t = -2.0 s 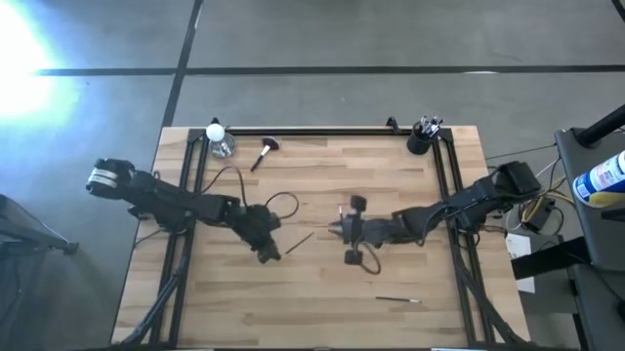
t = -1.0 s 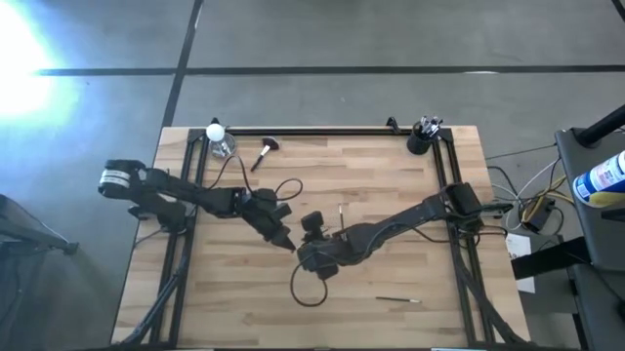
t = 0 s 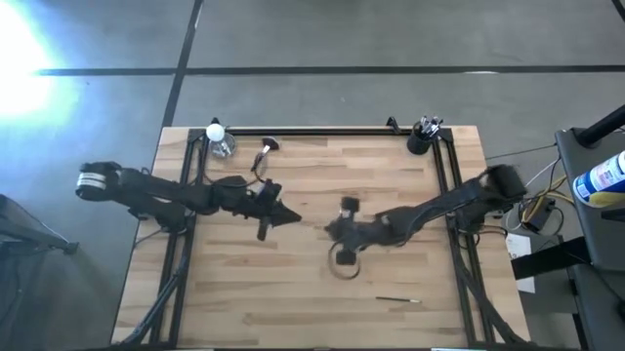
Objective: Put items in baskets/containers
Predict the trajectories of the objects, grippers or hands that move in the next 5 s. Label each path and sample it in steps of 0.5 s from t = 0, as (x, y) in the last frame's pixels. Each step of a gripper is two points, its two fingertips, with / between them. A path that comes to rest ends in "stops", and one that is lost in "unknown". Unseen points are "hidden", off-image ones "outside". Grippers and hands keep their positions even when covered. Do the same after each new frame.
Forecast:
thin dark makeup brush: hidden (356, 159) (386, 140) (416, 121) (421, 120) hidden (423, 131) stops
robot's left gripper: (299, 216)/(299, 216) (292, 201)/(292, 201) (287, 188)/(287, 188) (286, 188)/(286, 188) (285, 187)/(285, 187) (285, 187)/(285, 187) (290, 201)/(290, 201) (313, 224)/(313, 224) (322, 233)/(322, 233) (321, 235)/(321, 235) (318, 241)/(318, 242)
robot's right gripper: (326, 229)/(326, 228) (356, 158)/(356, 157) (410, 106)/(411, 106) (420, 112)/(420, 112) (418, 117)/(422, 117) (417, 127)/(419, 126) (394, 177)/(394, 177) (392, 249)/(392, 249) (413, 298)/(414, 294) (420, 304)/(421, 298) (425, 303)/(425, 303)

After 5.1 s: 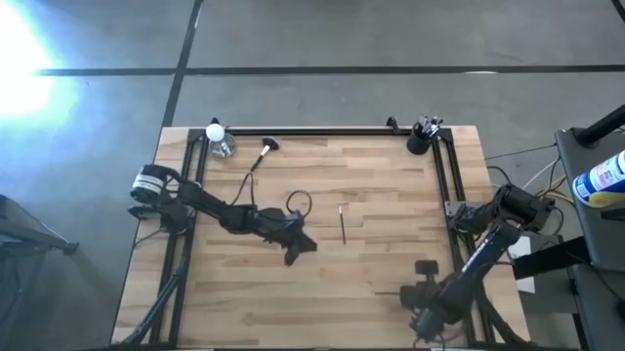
thin black and silver brush: (397, 293) (351, 262) (329, 247) (325, 246) (319, 241) (314, 234) (314, 216) (316, 207) (321, 202) (332, 190) hidden
robot's left gripper: (317, 246)/(317, 249) (312, 260)/(312, 264) (314, 254)/(315, 257) (317, 251)/(318, 254) (315, 255)/(315, 256) (315, 242)/(315, 242) (318, 220)/(318, 220) (322, 213)/(322, 214) (322, 214)/(322, 214) (320, 209)/(320, 213) (316, 212)/(316, 216)
robot's right gripper: (421, 296)/(421, 296) (368, 247)/(368, 247) (348, 228)/(348, 228) (340, 229)/(340, 229) (336, 228)/(336, 228) (348, 218)/(348, 213) (336, 214)/(338, 206) (319, 206)/(322, 193) (310, 196)/(311, 192) (327, 178)/(328, 178) (402, 121)/(402, 121)

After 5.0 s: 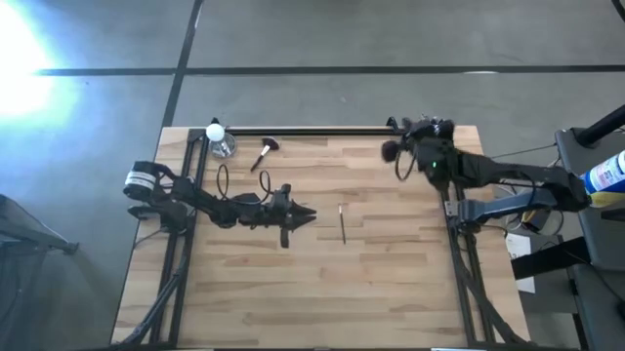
thin black and silver brush: (342, 224) (342, 224) (342, 224) (342, 224) (342, 224) (342, 224) (342, 224) (342, 224) (347, 218) (352, 211) (360, 202)
robot's left gripper: (316, 212)/(316, 216) (316, 212)/(316, 216) (316, 212)/(316, 216) (316, 214)/(316, 218) (314, 212)/(314, 216) (302, 211)/(302, 211) (282, 203)/(282, 203) (277, 201)/(277, 201) stops
robot's right gripper: (402, 121)/(402, 121) (426, 104)/(426, 104) (422, 111)/(423, 111) (420, 112)/(424, 112) (409, 122)/(411, 122) (371, 171)/(371, 171) (338, 205)/(341, 204) (335, 206)/(341, 203) (340, 205)/(343, 204) (343, 203)/(343, 203) (349, 184)/(349, 184)

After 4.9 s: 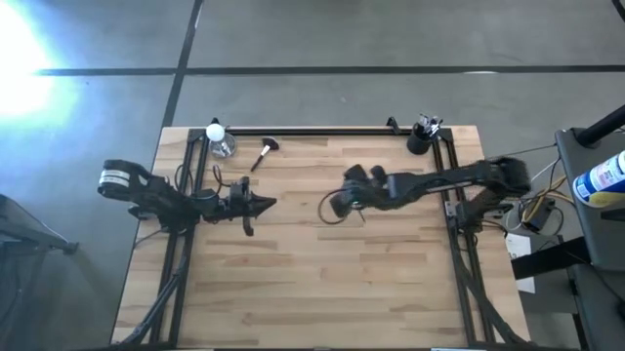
thin black and silver brush: (356, 206) hidden hidden hidden hidden hidden (425, 130) stops
robot's left gripper: (277, 201)/(277, 201) (277, 200)/(277, 200) (280, 197)/(280, 197) (280, 198)/(280, 198) (281, 198)/(281, 198) (281, 197)/(281, 197) (288, 181)/(288, 181) (275, 153)/(276, 154) (270, 143)/(276, 147) (268, 144)/(274, 147) (273, 146)/(274, 146)
robot's right gripper: (345, 186)/(345, 186) (381, 157)/(381, 157) (426, 119)/(426, 119) (432, 101)/(432, 101) (422, 108)/(422, 108) (420, 115)/(424, 116) (403, 127)/(404, 127) (388, 152)/(388, 152) (386, 156)/(386, 156) stops

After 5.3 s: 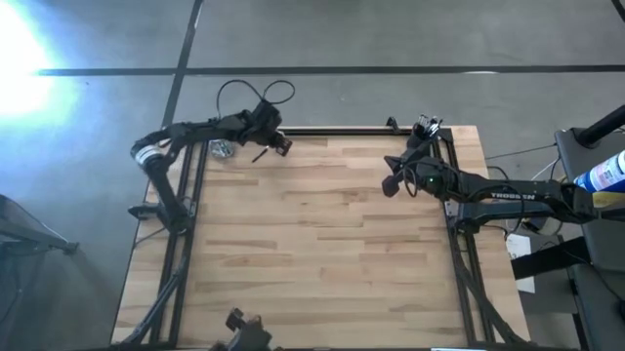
large fan makeup brush: (269, 147) (295, 160) (320, 177) (328, 178) (328, 177) (360, 154) (392, 131) (416, 115) (421, 113) (420, 119) hidden
robot's left gripper: (279, 139)/(279, 139) (301, 157)/(301, 157) (318, 172)/(318, 172) (325, 173)/(325, 173) (325, 173)/(325, 173) (324, 173)/(324, 174) (311, 177)/(311, 182) (303, 176)/(304, 181) (302, 177)/(303, 182) (298, 177)/(299, 182) (297, 175)/(298, 179)
robot's right gripper: (384, 158)/(385, 158) (370, 180)/(370, 180) (350, 193)/(350, 189) (329, 189)/(332, 176) (321, 186)/(324, 174) (319, 181)/(320, 179) (365, 142)/(367, 140) (417, 111)/(419, 110) (418, 110)/(420, 110) (414, 117)/(419, 117) (413, 119)/(423, 119)

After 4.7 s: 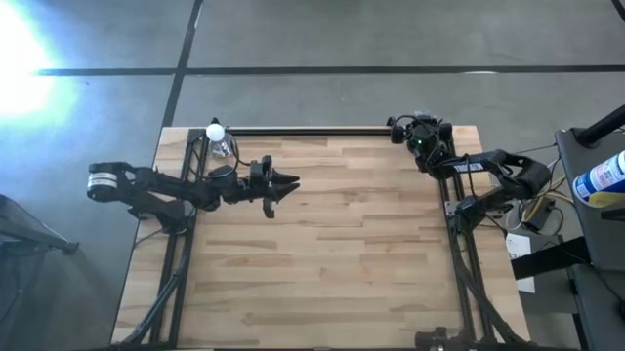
robot's left gripper: (298, 177)/(298, 182) (296, 173)/(296, 176) (285, 173)/(285, 173) (265, 176)/(265, 176) (257, 180)/(257, 180) (250, 183)/(250, 183) (243, 179)/(243, 179) stops
robot's right gripper: (414, 118)/(421, 118) (409, 120)/(417, 118) (370, 146)/(370, 146) (378, 172)/(378, 172) (395, 176)/(395, 175) (398, 181)/(398, 180) stops

